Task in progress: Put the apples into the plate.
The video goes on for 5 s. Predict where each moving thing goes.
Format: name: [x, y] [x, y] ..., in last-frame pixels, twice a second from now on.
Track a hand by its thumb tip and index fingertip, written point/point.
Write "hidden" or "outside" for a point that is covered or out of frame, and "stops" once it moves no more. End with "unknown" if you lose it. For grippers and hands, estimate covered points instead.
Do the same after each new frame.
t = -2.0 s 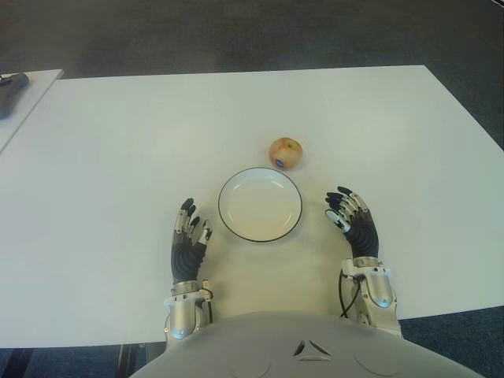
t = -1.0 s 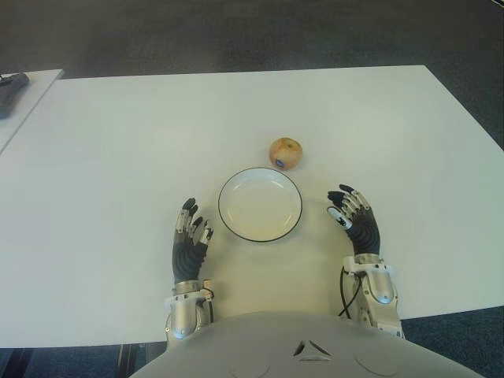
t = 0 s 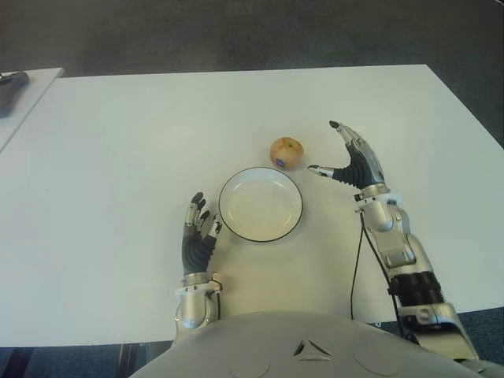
hand on the right: [309, 168]/[331, 123] [290, 154]/[302, 107] [274, 149]/[281, 106] [274, 157]/[278, 115] [272, 162]/[275, 118] [271, 165]/[273, 123] [271, 167]/[272, 126] [272, 168]/[272, 128] [273, 169]/[274, 132] [274, 170]/[276, 137] [271, 171]/[276, 140]

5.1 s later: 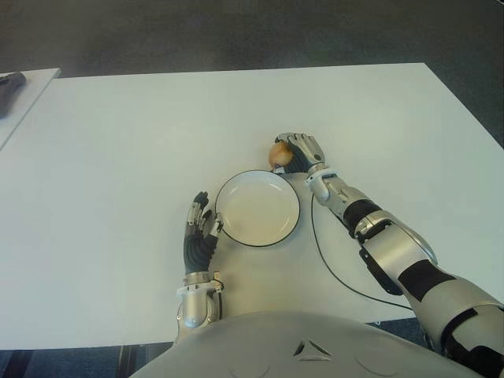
red-yellow apple: [284, 156] [284, 156] [283, 156] [282, 154] [283, 147] [283, 141] [283, 135] [282, 140] [280, 146] [274, 169] [275, 182]
hand on the right: [271, 172]/[276, 141] [269, 172]/[275, 141] [265, 171]/[275, 141] [265, 169]/[274, 140] [265, 164]/[276, 133] [265, 158]/[276, 126] [265, 152]/[277, 120] [266, 159]/[274, 124] [266, 166]/[270, 129] [264, 193]/[261, 152] [266, 209]/[259, 164]

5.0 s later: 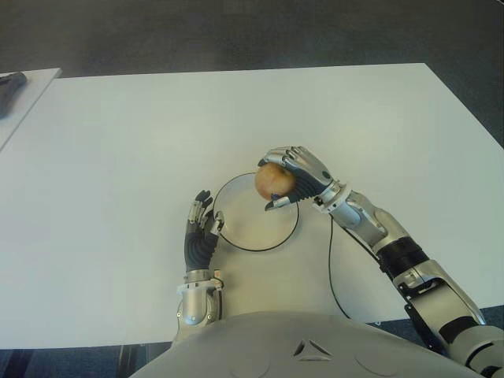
red-yellow apple: [275, 182] [269, 193] [263, 204] [260, 202] [259, 200] [258, 199] [258, 200] [261, 203] [273, 204] stops
hand on the right: [266, 209]/[259, 164] [262, 221]/[252, 176] [257, 232]/[245, 187] [256, 230]/[242, 185] [254, 229]/[242, 184] [253, 228]/[241, 183] [253, 228]/[240, 184] [256, 233]/[232, 177] [255, 230]/[234, 179] [259, 215]/[242, 168] [265, 196]/[252, 153]

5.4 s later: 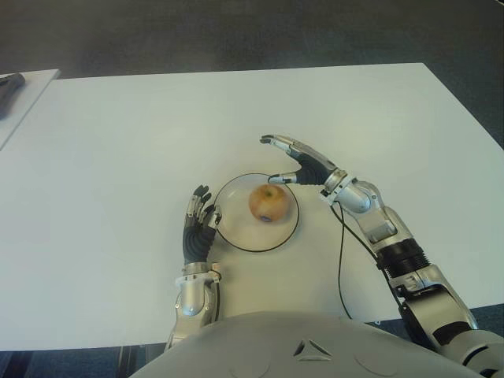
hand on the left: [217, 207]/[202, 187] [217, 207]/[202, 187] [216, 207]/[201, 187] [207, 210]/[193, 191] [203, 213]/[189, 194] [198, 217]/[184, 198] [194, 222]/[180, 203] [192, 227]/[178, 207] [190, 232]/[177, 212] [190, 235]/[177, 216] [194, 237]/[182, 217]
hand on the right: [269, 180]/[261, 141] [298, 172]/[302, 139] [310, 176]/[324, 148] [305, 187]/[318, 164] [302, 189]/[309, 171] [298, 192]/[304, 173] [297, 199]/[302, 176] [300, 210]/[305, 184] [302, 219]/[308, 191] [304, 223]/[309, 194] [306, 224]/[310, 196]

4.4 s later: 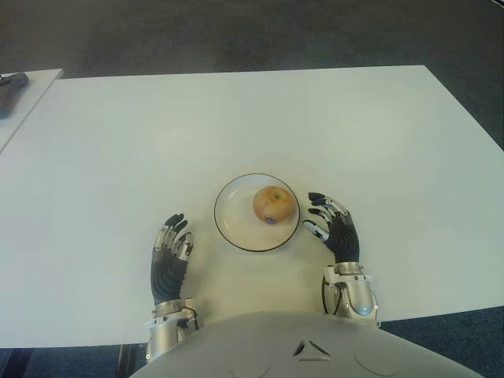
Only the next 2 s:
hand on the left: [189, 235]/[176, 215] [193, 237]/[181, 217] [196, 237]/[184, 217] [198, 237]/[185, 216] [202, 236]/[188, 216]

